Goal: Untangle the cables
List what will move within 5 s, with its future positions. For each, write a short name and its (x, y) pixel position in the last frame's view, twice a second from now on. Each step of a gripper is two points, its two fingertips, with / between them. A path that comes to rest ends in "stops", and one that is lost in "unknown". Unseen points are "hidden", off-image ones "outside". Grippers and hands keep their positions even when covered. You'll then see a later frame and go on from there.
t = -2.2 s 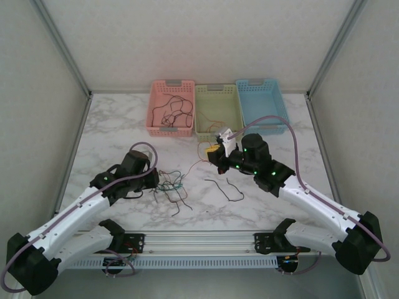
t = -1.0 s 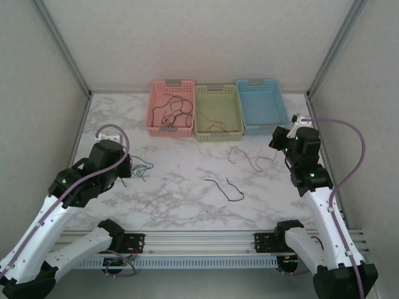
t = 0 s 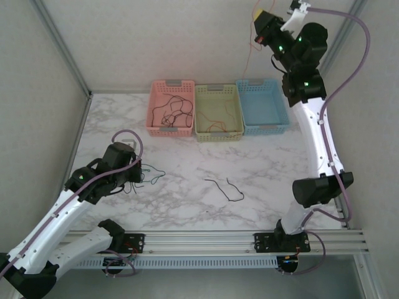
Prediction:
orange cable: (250, 55) (248, 55) (246, 55) (245, 108) (244, 161) (253, 169) (262, 178) (269, 185) (268, 184) (265, 183) (262, 184)
robot's right gripper: (258, 9)/(258, 9) outside outside (266, 22)/(266, 22) (271, 139)/(271, 139) (298, 149)/(299, 149) (273, 171)/(274, 172) (266, 178)/(274, 183) (258, 177)/(275, 185) (254, 179)/(268, 185) (250, 181)/(262, 184)

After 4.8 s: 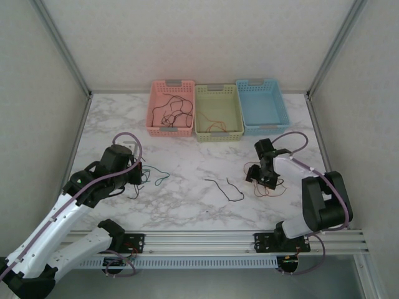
orange cable: (263, 184) (261, 185) (260, 172) (245, 136) (223, 102) (213, 100) (211, 112) stops
long green cable: (154, 176) (154, 176) (154, 176) (154, 176) (154, 176) (155, 176) (156, 176) (164, 175) (171, 173) (184, 168) (200, 160)
short black cable: (136, 186) (136, 186) (136, 186) (136, 186) (136, 186) (137, 186) (138, 186) (152, 182) (166, 177) (168, 173) (162, 167)
long black cable: (137, 173) (137, 173) (137, 173) (137, 173) (137, 173) (138, 173) (140, 173) (151, 170) (162, 168) (159, 164) (152, 160)
robot's left gripper: (136, 165)/(136, 165) (136, 165)/(136, 165) (136, 165)/(136, 165) (136, 165)/(136, 165) (136, 165)/(136, 165) (136, 165)/(136, 165) (138, 165)/(138, 165) (155, 158)/(155, 158) (160, 159)/(160, 159) (157, 158)/(157, 158) (138, 154)/(138, 154)
robot's right gripper: (250, 180)/(265, 185) (254, 182)/(259, 183) (258, 174)/(258, 174) (252, 123)/(252, 123) (219, 85)/(219, 86) (207, 92)/(217, 97) (207, 94)/(219, 97) (200, 144)/(208, 137) (175, 174)/(180, 163) (177, 170)/(177, 170) (213, 158)/(213, 158)

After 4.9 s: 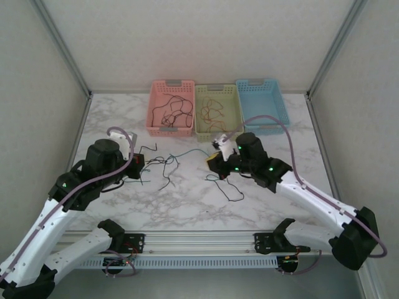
long green cable: (195, 163) (221, 152) (241, 146) (246, 133) (251, 121) (256, 108) (260, 107) (263, 109) stops
short black cable: (166, 171) (150, 160) (144, 161) (143, 164) (143, 167) (144, 170) (149, 173) (154, 176) (166, 175) (176, 171) (179, 170)
long black cable: (153, 161) (144, 159) (138, 161) (138, 162) (138, 165) (138, 167) (142, 168) (146, 170) (154, 169) (161, 166) (163, 164)
robot's left gripper: (140, 154)/(140, 154) (130, 156)/(130, 156) (129, 157)/(129, 157) (130, 160)/(130, 160) (129, 163)/(130, 163) (130, 164)/(130, 164) (133, 165)/(133, 165) (136, 165)/(137, 165) (146, 162)/(146, 162) (150, 157)/(150, 157) (154, 158)/(154, 158)
robot's right gripper: (205, 160)/(206, 160) (239, 146)/(240, 146) (241, 147)/(241, 147) (259, 113)/(260, 113) (267, 93)/(267, 93) (263, 90)/(264, 91) (258, 90)/(268, 98) (251, 116)/(260, 120) (213, 160)/(218, 157) (184, 182)/(189, 175) (181, 174)/(186, 166)

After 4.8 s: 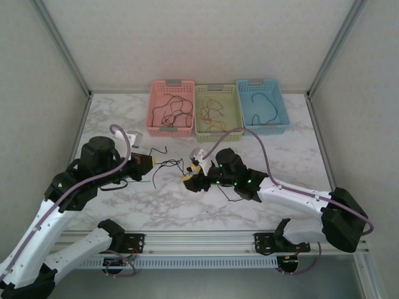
short black cable: (178, 169) (179, 171) (179, 173) (193, 164) (207, 159) (202, 141) (182, 108) (171, 90) (173, 98) (176, 106) (177, 113)
long black cable: (163, 164) (162, 165) (161, 166) (147, 160) (131, 157) (130, 162) (136, 169) (140, 171) (141, 172) (142, 172) (145, 173)
robot's left gripper: (152, 156)/(153, 156) (153, 158)/(153, 158) (150, 157)/(150, 157) (135, 156)/(136, 157) (114, 154)/(114, 154) (117, 157)/(117, 157) (124, 163)/(124, 163) (129, 165)/(129, 165) stops
robot's right gripper: (181, 179)/(186, 169) (179, 174)/(182, 167) (182, 170)/(182, 170) (195, 169)/(195, 168) (227, 167)/(228, 167) (217, 155)/(217, 155) (188, 114)/(188, 113) (180, 94)/(180, 94) (179, 97)/(179, 97) (175, 101)/(184, 102) (176, 98)/(186, 97)

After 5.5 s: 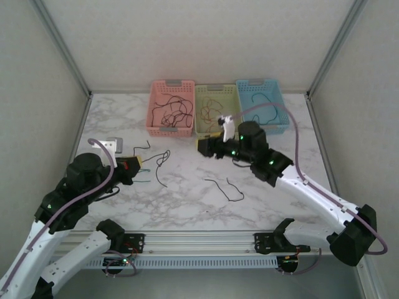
long black cable: (155, 159) (157, 146) (156, 145) (155, 145) (157, 138) (163, 109) (169, 102) (170, 110) (163, 111) stops
robot's left gripper: (137, 155)/(137, 155) (138, 144)/(139, 144) (138, 144)/(139, 144) (117, 143)/(117, 143) (131, 139)/(131, 138) (142, 92)/(143, 91) (155, 80)/(155, 80) (159, 91)/(159, 91) (159, 100)/(164, 99) (144, 91)/(160, 90) (127, 110)/(144, 113)
robot's right gripper: (195, 141)/(204, 137) (160, 166)/(169, 162) (159, 167)/(161, 166) (190, 167)/(191, 167) (189, 165)/(196, 162) (207, 167)/(219, 162) (224, 173)/(237, 168) (225, 174)/(238, 169) stops

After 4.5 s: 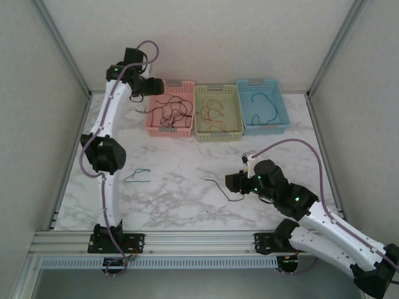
long black cable: (163, 111) (163, 111) (163, 111) (163, 111) (161, 110) (159, 101) (163, 98) (168, 104) (168, 107) (165, 105) (162, 103)
robot's left gripper: (145, 91)/(160, 90) (127, 110)/(144, 113) (131, 116)/(145, 110) (137, 112)/(146, 106) (142, 111)/(142, 111) (130, 85)/(130, 85) (146, 78)/(146, 78) (158, 91)/(159, 91) (155, 98)/(167, 99) (146, 101)/(159, 99) (118, 127)/(134, 120)
robot's right gripper: (226, 175)/(239, 171) (224, 176)/(237, 171) (224, 176)/(237, 171) (225, 176)/(238, 171) (225, 176)/(238, 171) (225, 176)/(238, 171) (225, 176)/(238, 171) (225, 176)/(238, 171) (225, 176)/(238, 172) (219, 173)/(232, 169) (174, 127)/(187, 124)

